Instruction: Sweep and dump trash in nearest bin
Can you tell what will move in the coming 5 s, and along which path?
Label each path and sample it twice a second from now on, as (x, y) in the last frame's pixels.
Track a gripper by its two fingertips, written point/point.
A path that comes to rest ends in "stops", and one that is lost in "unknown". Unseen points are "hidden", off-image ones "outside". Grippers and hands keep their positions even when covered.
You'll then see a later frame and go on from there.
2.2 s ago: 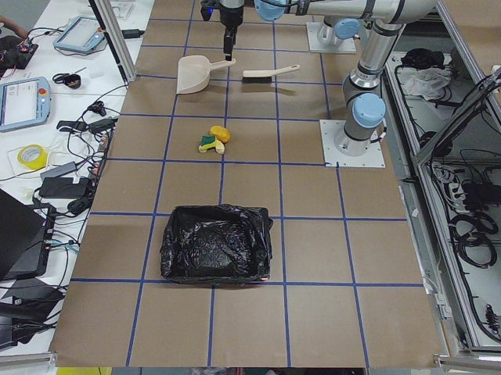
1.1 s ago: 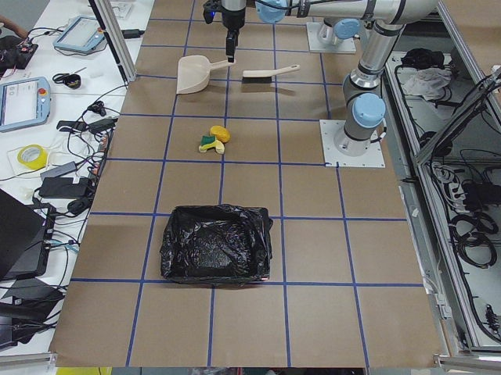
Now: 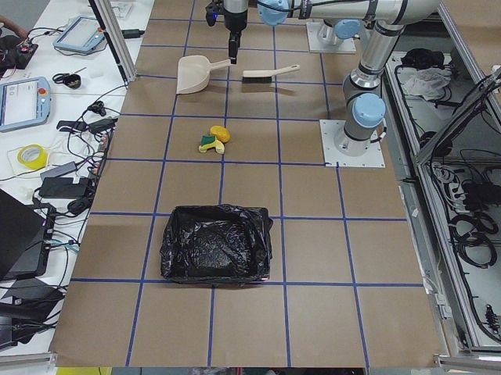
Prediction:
beige dustpan: (199, 73) (199, 73) (199, 73) (199, 73) (199, 73) (199, 73) (199, 73) (197, 71) (195, 68) (188, 71) (173, 86)
hand brush with black bristles: (265, 75) (265, 75) (265, 75) (265, 75) (265, 75) (265, 76) (265, 76) (263, 74) (261, 71) (258, 67) (252, 62)
robot's left gripper: (234, 65)/(237, 50) (221, 69)/(225, 54) (200, 70)/(203, 55) (199, 65)/(203, 51) (209, 62)/(213, 48) (219, 67)/(222, 54) (225, 71)/(226, 59) (226, 70)/(227, 62) (227, 67)/(227, 62) (208, 63)/(209, 58) (188, 72)/(191, 67)
robot's right gripper: outside (268, 21)/(263, 12) (277, 43)/(271, 33) (281, 62)/(277, 52) (283, 73)/(280, 63) (289, 77)/(287, 69) (290, 76)/(289, 71) (289, 75)/(288, 71) (285, 72)/(284, 68) (286, 68)/(285, 65) (280, 63)/(279, 59)

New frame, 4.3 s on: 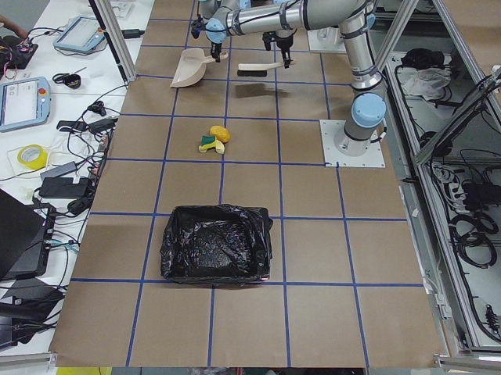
beige dustpan: (193, 66) (178, 81) (163, 96) (169, 121) (182, 149) (195, 176) (202, 175) (207, 173) (209, 171) stops
hand brush with black bristles: (260, 69) (254, 64) (248, 58) (235, 62) (219, 69) (204, 76) (207, 91) (212, 104) (218, 116) (224, 128) (227, 134)
robot's left gripper: (217, 63)/(218, 58) (193, 68)/(195, 63) (183, 85)/(188, 80) (183, 126)/(190, 121) (193, 170)/(202, 166) (194, 189)/(204, 188) (196, 190)/(206, 190) (200, 186)/(210, 187) stops
robot's right gripper: (285, 69)/(285, 65) (283, 66)/(283, 62) (272, 58)/(271, 54) (252, 63)/(252, 59) (241, 67)/(241, 63) (232, 78)/(232, 74) (233, 96)/(234, 92) (241, 109)/(242, 105) (245, 124)/(246, 120) (252, 133)/(252, 129) (252, 145)/(253, 141)

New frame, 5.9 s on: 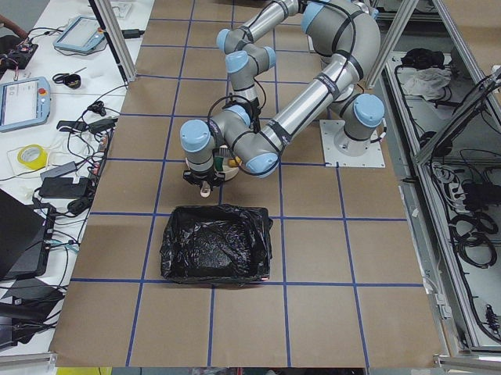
beige dustpan: (212, 168) (210, 164) (208, 158) (205, 147) (199, 165) (192, 186) (192, 211) (203, 245) (210, 269) (203, 246) (197, 223)
hand brush with black bristles: (232, 142) (230, 120) (227, 96) (220, 69) (231, 65) (243, 64) (252, 65) (257, 71) (261, 76) stops
orange-yellow potato-like lump: (233, 162) hidden hidden hidden hidden hidden (208, 179) (215, 211) (221, 238) (225, 234) (229, 231)
yellow and green sponge: (218, 162) (219, 156) (219, 152) hidden hidden hidden (201, 190) (209, 223) (216, 250) (218, 247) (221, 245)
curved pale croissant: hidden hidden hidden hidden hidden hidden (189, 203) (198, 237) (205, 264) (202, 257) (198, 250)
robot's left gripper: (203, 189)/(212, 189) (204, 187)/(212, 188) (206, 177)/(214, 177) (208, 168)/(217, 167) (202, 172)/(211, 169) (208, 196)/(217, 191) (232, 238)/(240, 231) (245, 280)/(253, 271) (247, 283)/(255, 275) (236, 270)/(247, 264) (222, 240)/(235, 236)
robot's right gripper: (259, 149)/(259, 146) (260, 132)/(260, 128) (260, 99)/(261, 94) (251, 71)/(251, 67) (257, 57)/(257, 52) (269, 58)/(269, 54) (279, 71)/(279, 67) (285, 76)/(285, 73) stops

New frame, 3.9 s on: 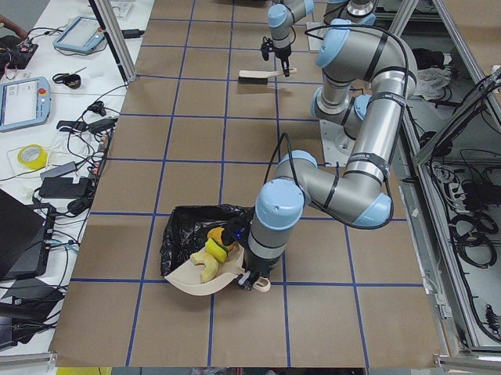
beige dustpan: (211, 273) (205, 250) (198, 227) (187, 198) (163, 145) (164, 115) (168, 94) (176, 84) (185, 75) (190, 67) (193, 65)
orange-yellow potato-like lump: (221, 238) (225, 235) (229, 232) (232, 229) stops
curved pale croissant: (206, 265) (202, 258) (199, 251) (196, 246) stops
robot's left gripper: (249, 287)/(257, 278) (239, 271)/(249, 265) (225, 248)/(237, 243) (207, 193)/(219, 190) (192, 142)/(201, 138) (192, 113)/(199, 108) (195, 89)/(200, 84) (201, 78)/(204, 73) (209, 70)/(212, 65) (217, 62)/(219, 57) (220, 62)/(221, 58)
robot's right gripper: (286, 78)/(286, 74) (285, 78)/(284, 74) (284, 77)/(284, 73) (284, 79)/(283, 69) (282, 80)/(281, 67) (280, 79)/(279, 66) (266, 67)/(265, 55) (243, 35)/(239, 23) outside outside (237, 4)/outside

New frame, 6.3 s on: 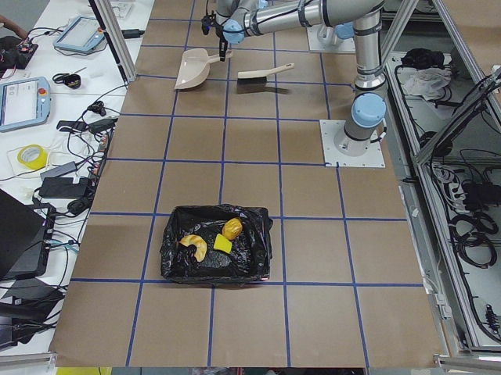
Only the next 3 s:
robot's left gripper: (222, 62)/(223, 57) (225, 63)/(225, 59) (227, 62)/(228, 57) (225, 61)/(227, 51) (216, 64)/(218, 50) (208, 71)/(209, 56) (216, 72)/(218, 57)

